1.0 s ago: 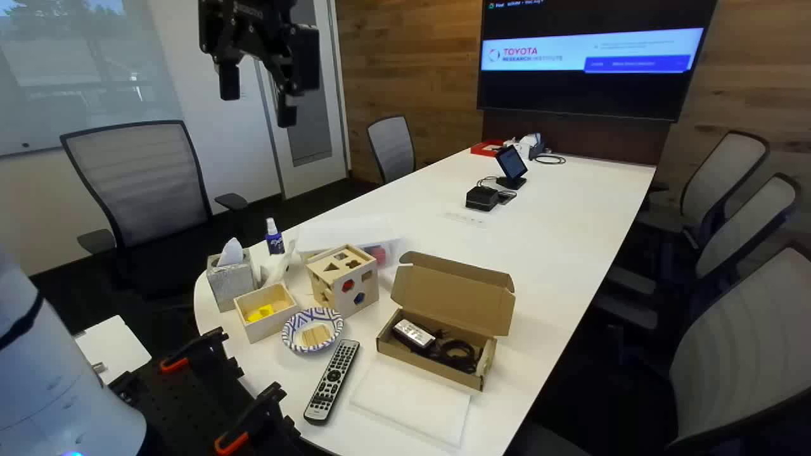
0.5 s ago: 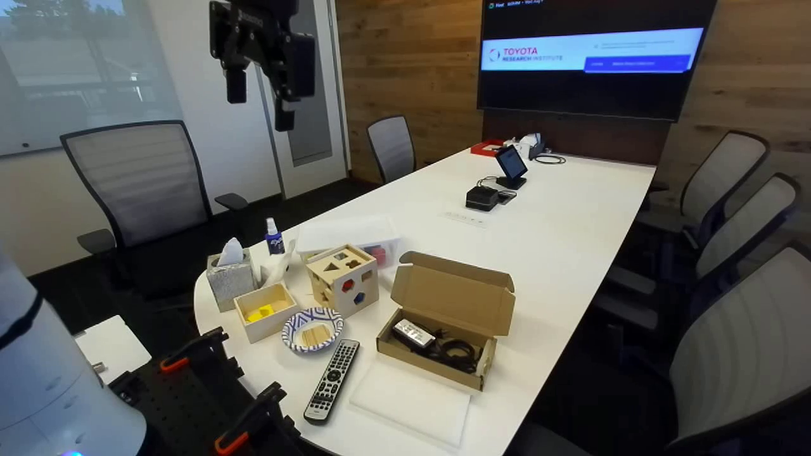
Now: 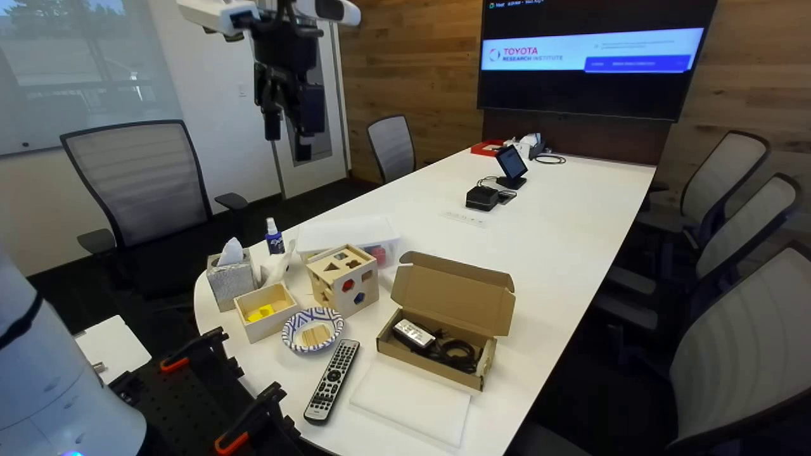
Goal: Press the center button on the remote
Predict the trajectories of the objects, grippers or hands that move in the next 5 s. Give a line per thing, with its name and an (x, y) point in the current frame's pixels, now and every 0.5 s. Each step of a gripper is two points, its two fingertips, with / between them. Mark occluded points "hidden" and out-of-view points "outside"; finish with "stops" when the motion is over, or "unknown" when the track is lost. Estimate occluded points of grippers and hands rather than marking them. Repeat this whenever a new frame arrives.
gripper: (304, 159)/(275, 139) (309, 215)/(296, 205) (313, 258)/(313, 258) (309, 295)/(309, 295) (309, 327)/(309, 326) (307, 352)/(307, 352) (327, 358)/(327, 357) (329, 366)/(329, 365) (325, 373)/(325, 373) stops

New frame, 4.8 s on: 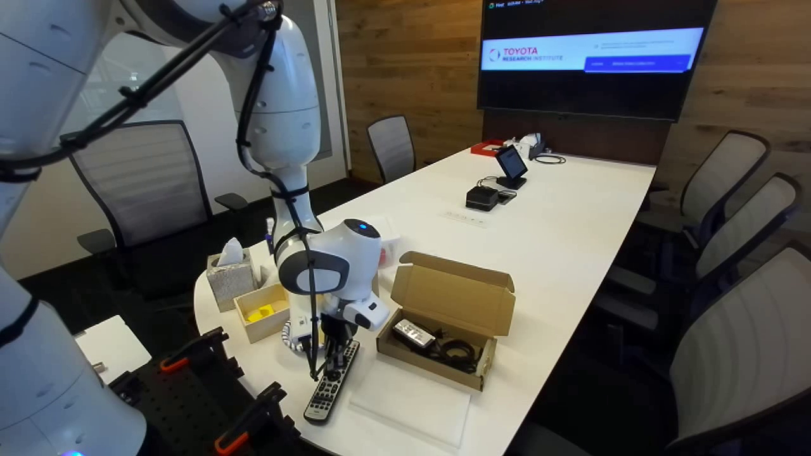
gripper: (329, 374)/(329, 374) (334, 375)/(334, 375) (334, 375)/(334, 375) (329, 373)/(329, 373) (327, 371)/(327, 371) (326, 370)/(326, 370) (327, 370)/(327, 369) (322, 354)/(322, 354) (334, 324)/(332, 317) (349, 273)/(336, 260) (355, 246)/(337, 233)

